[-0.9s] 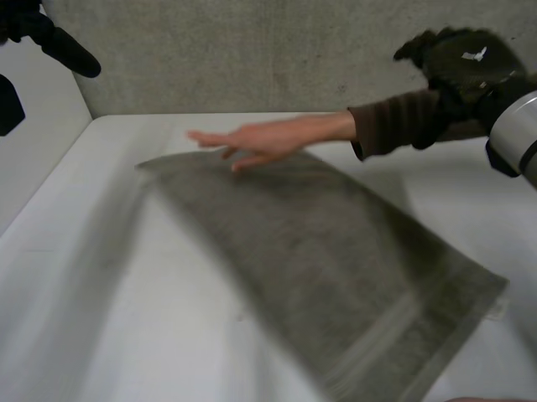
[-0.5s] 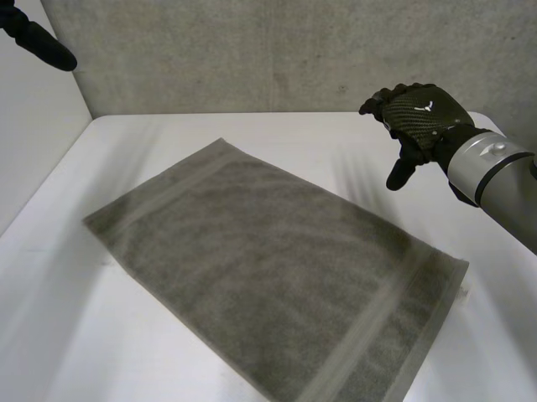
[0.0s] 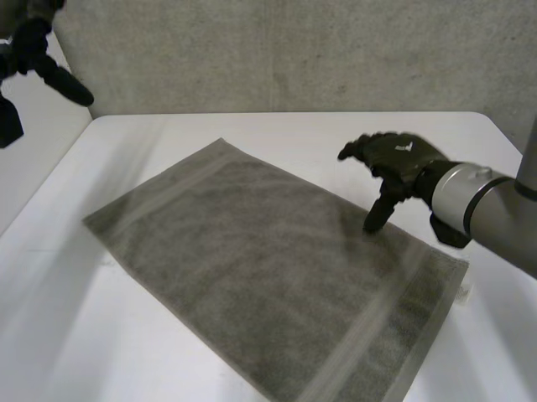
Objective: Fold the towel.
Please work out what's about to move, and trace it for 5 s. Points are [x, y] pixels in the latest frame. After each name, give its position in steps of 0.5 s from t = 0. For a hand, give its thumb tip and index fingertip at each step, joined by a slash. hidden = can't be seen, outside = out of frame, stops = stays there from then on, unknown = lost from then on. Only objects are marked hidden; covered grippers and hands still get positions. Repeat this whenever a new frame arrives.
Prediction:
grey towel: [276, 265] [276, 265] [276, 265] [276, 265] [276, 265] [275, 252] [285, 230] [293, 228] [298, 229] stops
left robot hand: [89, 101]/[67, 0] [80, 200]/[89, 131] [87, 211]/[96, 145] [89, 214]/[97, 147] [88, 214]/[97, 148] [89, 216]/[97, 150] [99, 226]/[110, 160] [148, 238]/[167, 189] [159, 240]/[177, 206] [160, 236]/[175, 208] [161, 230]/[174, 207]
right robot hand: [369, 229]/[339, 157] [338, 393]/[299, 313] [318, 400]/[279, 353] [291, 400]/[260, 373] [302, 385]/[276, 349] [326, 348]/[307, 315] [391, 270]/[377, 239] [422, 242]/[410, 210] [430, 242]/[419, 212] [430, 245]/[419, 218] [428, 250]/[417, 224]

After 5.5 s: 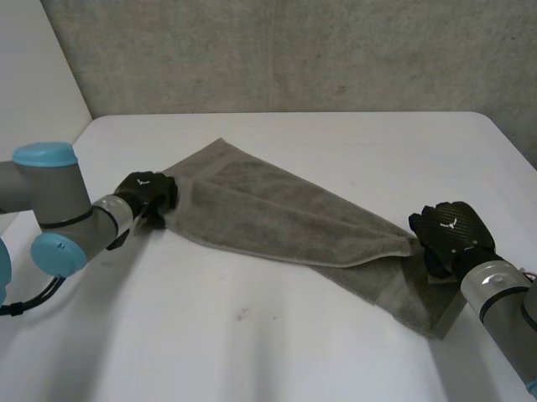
grey towel: [299, 232] [298, 204] [298, 176] [294, 157] [273, 170] [282, 194] [286, 203] [286, 209] [288, 229] [293, 248] [295, 234]
left robot hand: [162, 224]/[173, 207] [144, 176]/[154, 159] [126, 127]/[136, 112] [115, 103]/[124, 89] [134, 178]/[143, 166] [128, 201]/[135, 190] [123, 211]/[130, 200] [124, 233]/[131, 223] [116, 263]/[125, 253] [112, 260]/[126, 241] [137, 224]/[161, 183]
right robot hand: [426, 254]/[415, 230] [433, 190]/[423, 165] [441, 126]/[432, 100] [438, 95]/[430, 69] [398, 195]/[381, 174] [405, 253]/[392, 220] [412, 272]/[401, 241] [426, 257]/[414, 234] [453, 255]/[438, 236] [472, 248]/[455, 227] [456, 195]/[443, 164]

